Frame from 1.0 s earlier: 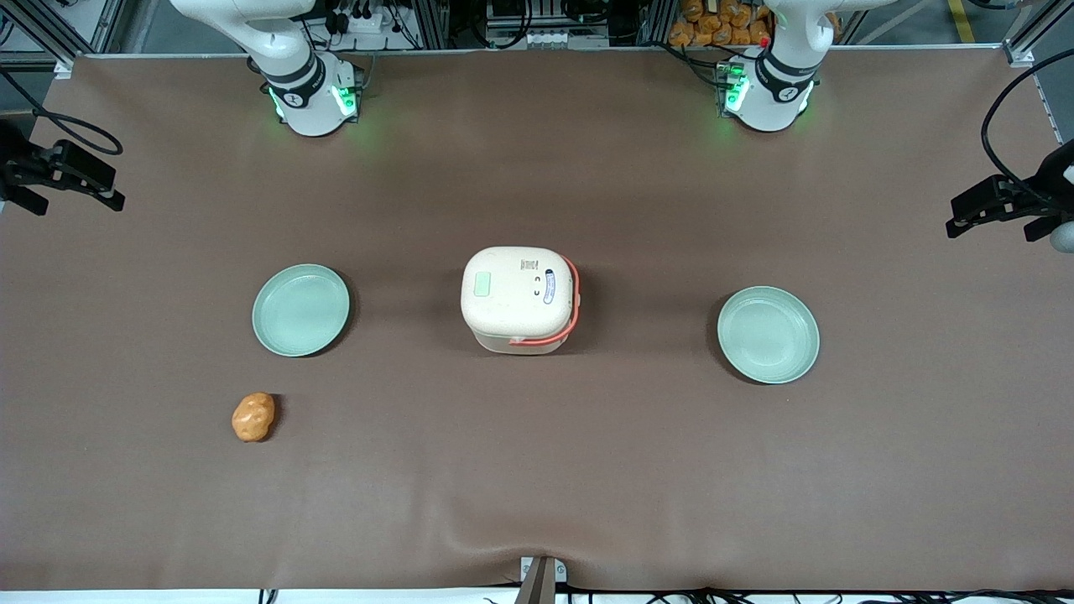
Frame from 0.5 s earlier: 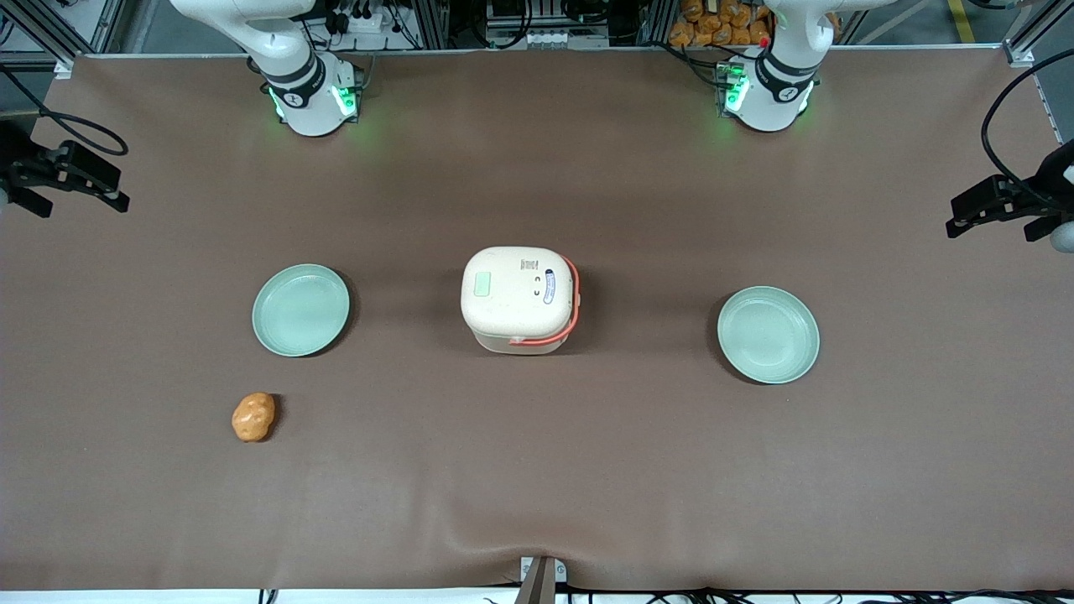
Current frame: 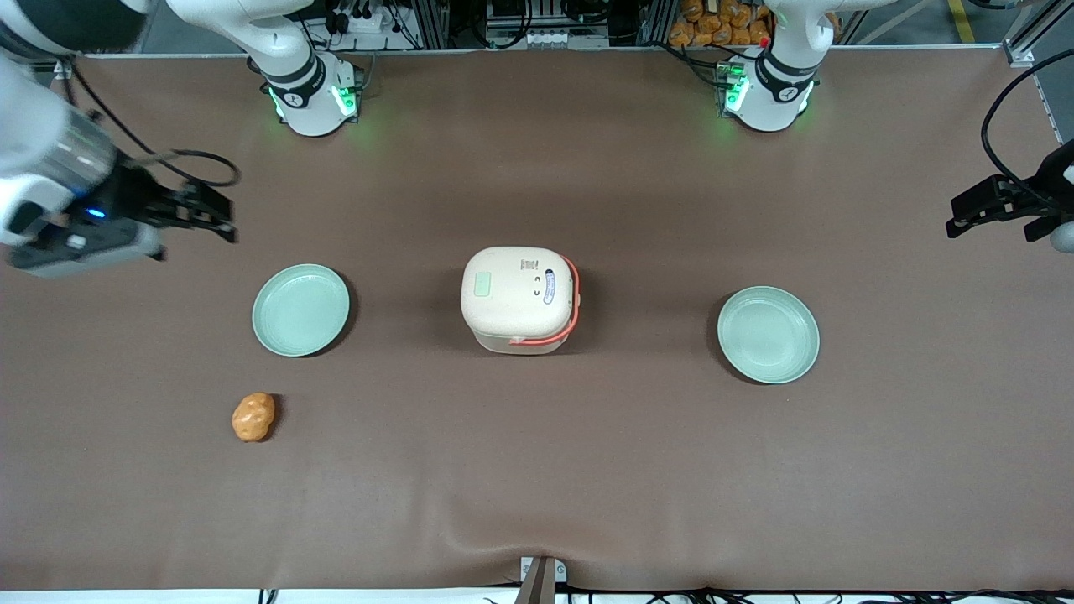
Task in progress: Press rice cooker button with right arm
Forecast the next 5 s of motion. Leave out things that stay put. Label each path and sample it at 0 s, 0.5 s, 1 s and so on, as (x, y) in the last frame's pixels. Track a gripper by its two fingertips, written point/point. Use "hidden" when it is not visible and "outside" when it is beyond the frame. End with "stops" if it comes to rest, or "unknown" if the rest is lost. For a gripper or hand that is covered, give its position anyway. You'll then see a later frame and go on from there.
white rice cooker lid: (517, 292) (517, 292) (517, 292) (517, 292) (517, 292) (517, 292) (517, 292) (517, 292) (520, 288) (533, 280) (562, 270)
gripper: (167, 255)/(233, 239) (321, 283)/(381, 269) (419, 275)/(459, 271) (474, 281)/(475, 281) (483, 282)/(483, 282) (481, 283)/(481, 283) (483, 286)/(483, 286) (483, 286)/(484, 286) (483, 286)/(483, 286) (459, 261)/(460, 261) (332, 243)/(363, 244)

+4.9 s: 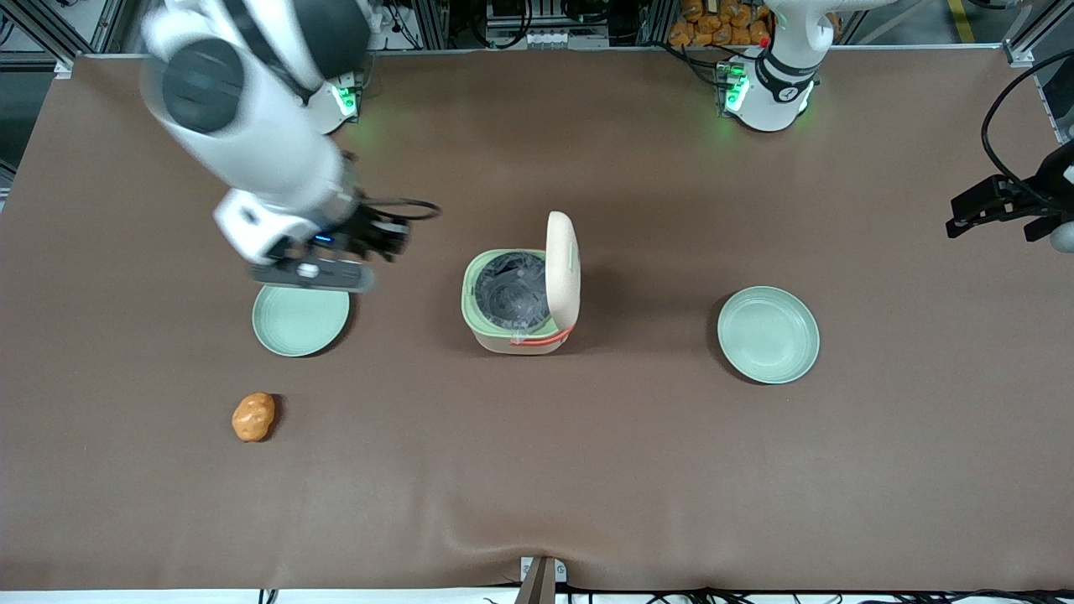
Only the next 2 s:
gripper: (367, 253)/(389, 254) (157, 203)/(229, 202) (80, 207)/(150, 205) (87, 192)/(151, 191) unknown

